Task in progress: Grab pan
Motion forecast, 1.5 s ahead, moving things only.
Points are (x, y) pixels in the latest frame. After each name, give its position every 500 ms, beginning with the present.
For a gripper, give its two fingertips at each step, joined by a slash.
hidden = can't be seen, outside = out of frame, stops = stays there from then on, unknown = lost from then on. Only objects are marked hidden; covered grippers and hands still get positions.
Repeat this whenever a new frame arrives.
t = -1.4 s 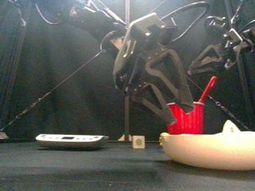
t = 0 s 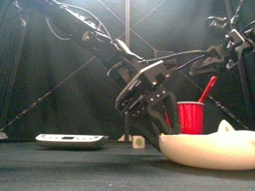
cream pan: (214, 150) (210, 150) (203, 150) (198, 150)
left gripper: (178, 144)/(162, 152) (175, 144)/(166, 149) (172, 143)/(167, 146) (170, 143)/(167, 145)

